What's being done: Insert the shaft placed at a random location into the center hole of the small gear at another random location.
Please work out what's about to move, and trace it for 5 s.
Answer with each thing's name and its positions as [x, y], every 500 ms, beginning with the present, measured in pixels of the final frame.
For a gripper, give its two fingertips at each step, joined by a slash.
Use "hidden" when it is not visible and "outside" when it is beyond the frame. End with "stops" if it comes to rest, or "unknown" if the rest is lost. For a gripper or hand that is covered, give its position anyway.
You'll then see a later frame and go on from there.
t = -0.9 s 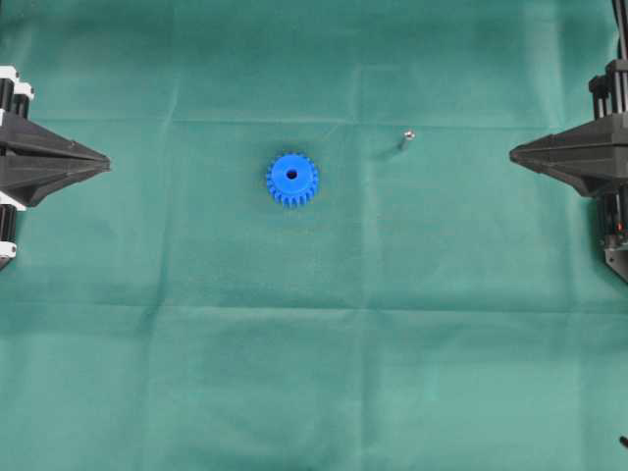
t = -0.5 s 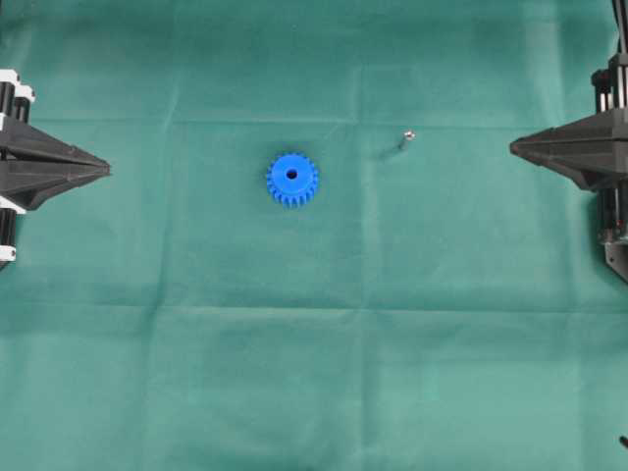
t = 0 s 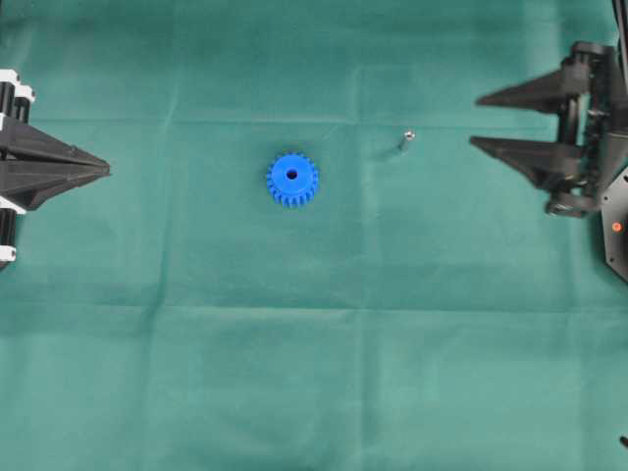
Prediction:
small metal shaft: [406, 140] [406, 140] [406, 140] [406, 138] [405, 135] [401, 133] [395, 130] [344, 144] [291, 160] [289, 163] [289, 168]
robot's right gripper: [462, 145]/[469, 88] [405, 146]/[419, 90] [394, 154]/[411, 106] [395, 138]/[401, 123] [397, 133]/[399, 126] [401, 118]/[403, 110] [393, 117]/[395, 109] [330, 140]/[331, 132] [279, 157]/[280, 149] [276, 159]/[277, 151] [275, 165]/[276, 157]

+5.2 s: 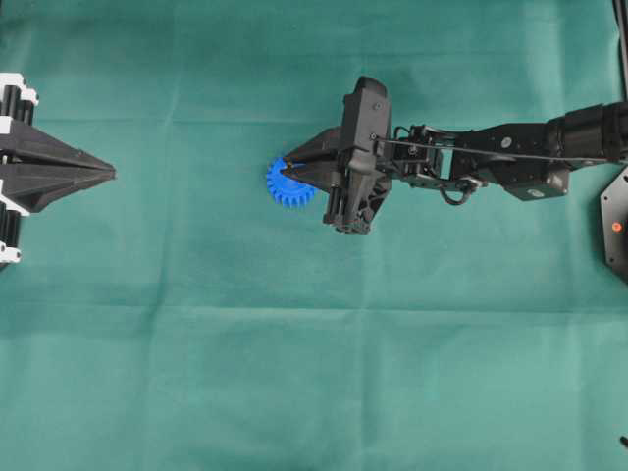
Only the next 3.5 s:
robot's right gripper: [276, 168]/[277, 159] [277, 171]/[279, 163] [276, 174]/[277, 166] [274, 185]/[280, 155] [274, 189]/[284, 139] [283, 178]/[292, 125] [318, 181]/[326, 127] [362, 180]/[369, 124]

